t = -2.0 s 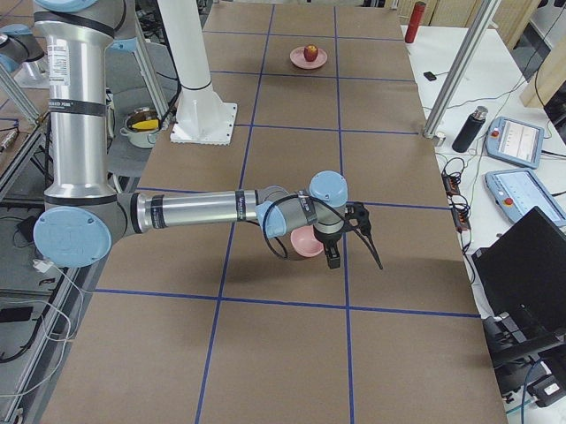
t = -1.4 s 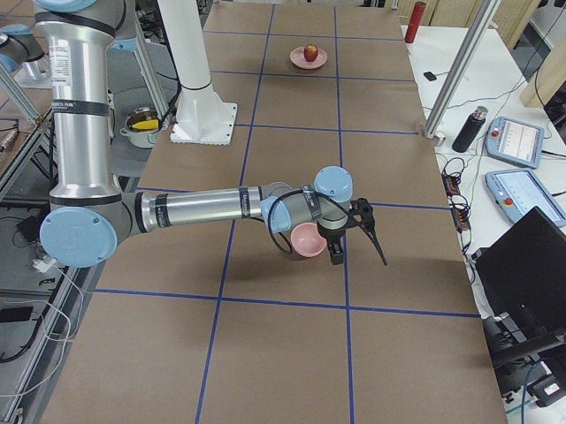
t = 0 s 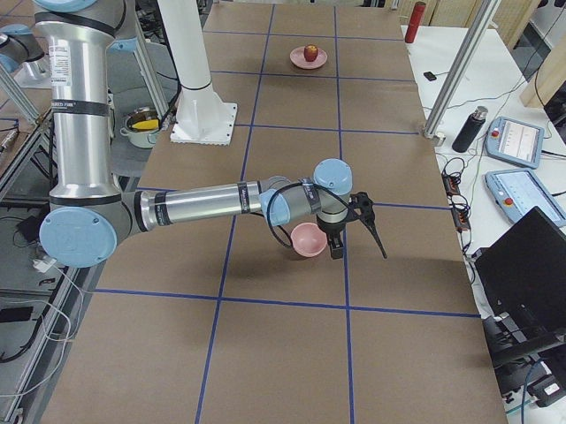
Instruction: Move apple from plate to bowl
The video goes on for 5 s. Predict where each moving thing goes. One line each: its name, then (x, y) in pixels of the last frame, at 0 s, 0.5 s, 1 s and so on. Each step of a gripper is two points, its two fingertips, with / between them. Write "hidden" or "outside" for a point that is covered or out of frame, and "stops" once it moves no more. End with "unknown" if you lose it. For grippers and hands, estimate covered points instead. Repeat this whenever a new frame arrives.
pink bowl: (309, 240) (309, 240) (309, 240) (309, 240) (309, 240) (309, 240) (309, 240) (310, 240) (310, 239) (321, 191) (327, 151)
robot's left gripper: outside/(312, 0) outside outside outside outside outside outside outside outside outside/(315, 4) (313, 20)/(311, 27)
robot's right gripper: (327, 228)/(334, 254) (326, 228)/(334, 255) (326, 228)/(334, 255) (324, 232)/(331, 259) (323, 225)/(330, 252) (308, 224)/(314, 249) (309, 237)/(314, 261) (311, 246)/(314, 260) (312, 250)/(313, 251) (324, 206)/(324, 207) (324, 154)/(324, 155)

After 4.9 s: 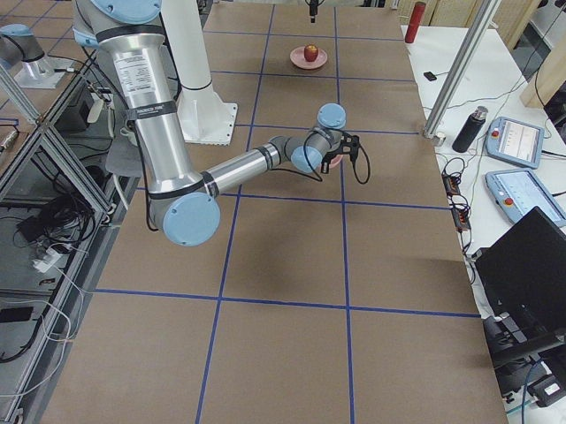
pink bowl: (328, 156) (324, 138) (321, 125) (320, 122) (320, 122) (320, 122) (320, 122) (320, 122) hidden hidden hidden
red apple: (310, 53) (310, 53) (310, 53) (310, 53) (310, 53) (310, 53) (310, 53) (311, 54) (312, 59) (313, 63) (316, 80)
robot's left gripper: (315, 13)/(313, 21) (311, 27)/(308, 35) (311, 28)/(308, 37) (311, 29)/(308, 38) (313, 36)/(310, 46) (315, 42)/(313, 52) (313, 45)/(310, 55) (311, 48)/(309, 57) (307, 49)/(306, 56) (312, 55)/(312, 61) (311, 81)/(313, 89)
robot's right gripper: (324, 167)/(324, 168) (320, 136)/(320, 137) (318, 132)/(318, 132) (317, 129)/(316, 130) (319, 123)/(315, 135) (319, 123)/(314, 138) (320, 123)/(315, 138) (319, 124)/(314, 139) (323, 121)/(318, 137) (333, 125)/(328, 144) (334, 161)/(332, 183)

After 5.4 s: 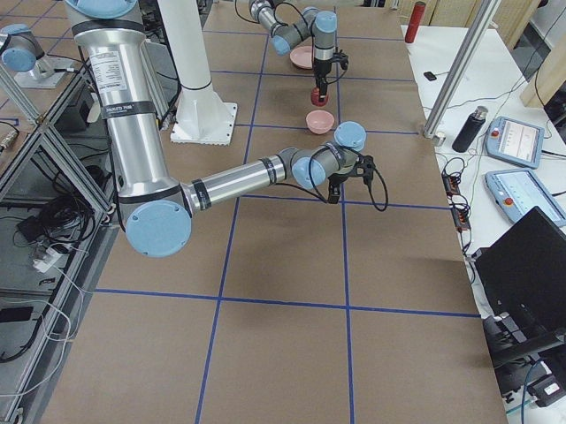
red apple: (319, 97) (320, 113) (320, 120) stops
robot's left gripper: (320, 99)/(323, 108) (321, 108)/(323, 118) (318, 114)/(320, 124) (318, 113)/(320, 124) (320, 103)/(322, 114) (316, 57)/(315, 66) (323, 15)/(318, 24) outside/(319, 3) outside stops
robot's right gripper: (329, 182)/(329, 205) (328, 186)/(328, 209) (328, 185)/(328, 209) (328, 185)/(328, 209) (329, 186)/(329, 209) (337, 201)/(339, 226) (340, 215)/(344, 241) (342, 223)/(346, 249) (338, 221)/(341, 247) (332, 224)/(334, 251) (334, 225)/(337, 251)

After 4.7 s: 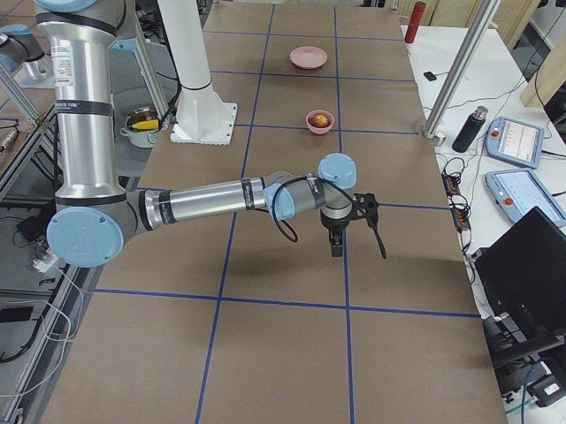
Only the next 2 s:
robot's right gripper: (332, 226)/(335, 253) (335, 222)/(339, 248) (344, 219)/(349, 245) (353, 218)/(358, 243) (348, 211)/(354, 236)

